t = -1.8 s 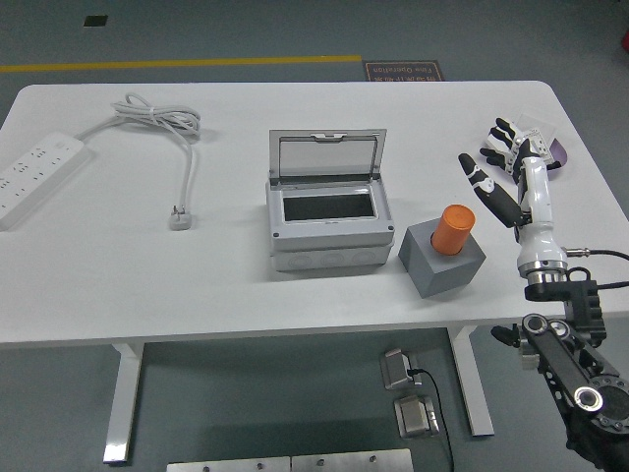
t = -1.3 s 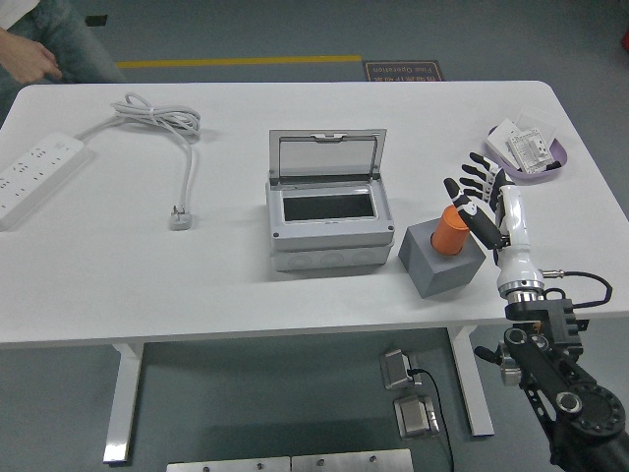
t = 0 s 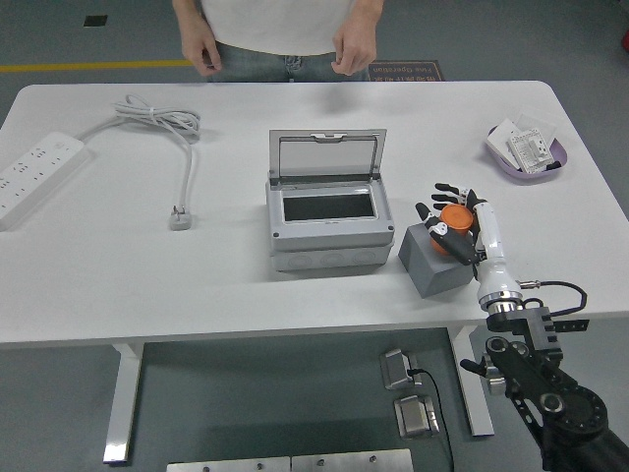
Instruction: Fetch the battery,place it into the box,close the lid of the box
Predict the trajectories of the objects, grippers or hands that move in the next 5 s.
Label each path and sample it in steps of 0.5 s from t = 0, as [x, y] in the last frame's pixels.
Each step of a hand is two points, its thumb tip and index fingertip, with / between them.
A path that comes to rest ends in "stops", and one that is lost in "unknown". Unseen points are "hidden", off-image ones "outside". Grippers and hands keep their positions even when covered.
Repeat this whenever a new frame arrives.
orange cylindrical battery: [451, 232] [451, 232] [450, 230] [453, 226] [445, 205] [394, 183] [340, 192] [332, 196] [333, 195] [332, 196] [338, 202]
white and black robot hand: [419, 206]/[435, 186] [432, 211]/[433, 193] [434, 209]/[435, 192] [438, 211]/[436, 194] [424, 186]/[419, 171] [366, 176]/[361, 160] [316, 198]/[309, 177] [310, 205]/[300, 183] [309, 202]/[300, 183] [306, 202]/[298, 184] [299, 207]/[299, 184]
human hand on the left: [218, 68]/[208, 75] [318, 122]/[314, 146] [306, 137]/[307, 167] stops
human hand on the right: [337, 62]/[335, 70] [327, 120]/[331, 150] [331, 135]/[339, 169] stops

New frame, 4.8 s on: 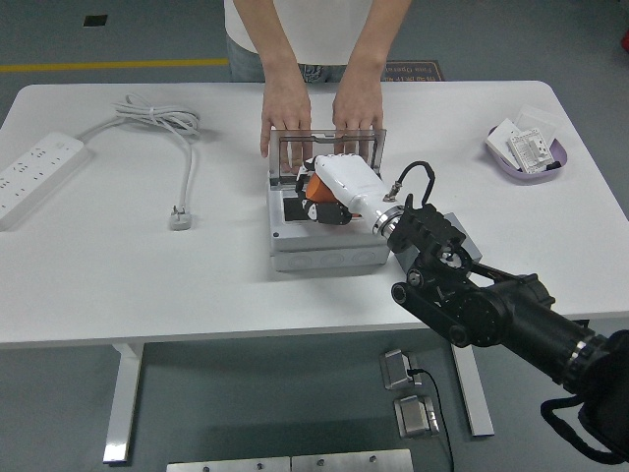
orange cylindrical battery: [331, 196] [346, 208] [351, 209] [339, 207] [305, 210] stops
transparent hinged box lid: [326, 155] [326, 155] [326, 155] [326, 155] [326, 155] [326, 155] [326, 155] [326, 159] [327, 167] [328, 177] [328, 186]
white and black robot hand: [304, 201]/[298, 185] [291, 210]/[299, 182] [277, 191]/[292, 165] [273, 158]/[292, 134] [282, 150]/[302, 125] [283, 145]/[306, 110] [291, 148]/[314, 113] [291, 160]/[314, 124] [293, 180]/[315, 143] [298, 192]/[320, 155] [302, 202]/[325, 163]
human hand on the right: [335, 135]/[340, 168] [336, 132]/[342, 164] [346, 133]/[349, 165] [386, 171]/[371, 206] [378, 159]/[372, 190] [340, 137]/[344, 169] [331, 133]/[338, 165] [330, 130]/[338, 164] [330, 127]/[337, 161] stops

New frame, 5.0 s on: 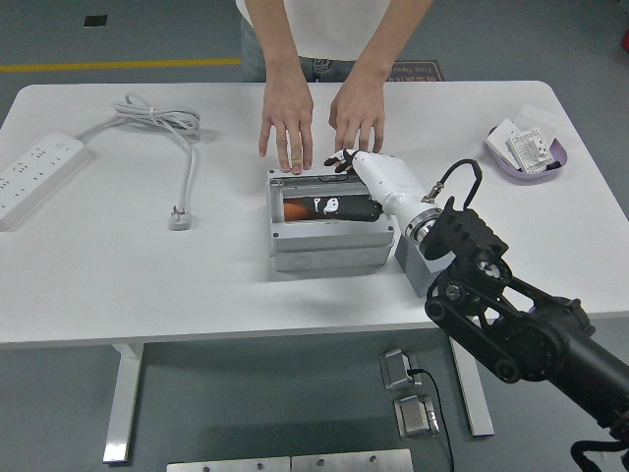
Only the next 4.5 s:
transparent hinged box lid: [328, 186] [329, 205] stops
white and black robot hand: [302, 202]/[325, 163] [305, 213]/[327, 178] [338, 172]/[365, 136] [435, 131]/[447, 107] [519, 98]/[506, 84] [567, 84]/[547, 73] outside outside [598, 98]/[620, 76] [574, 87]/[596, 75]
human hand on the left: [309, 133]/[307, 168] [312, 118]/[307, 165] [167, 13]/[160, 16] outside outside outside outside outside outside outside
human hand on the right: [332, 127]/[338, 157] [335, 123]/[338, 164] [313, 122]/[329, 133] outside outside outside outside outside outside outside

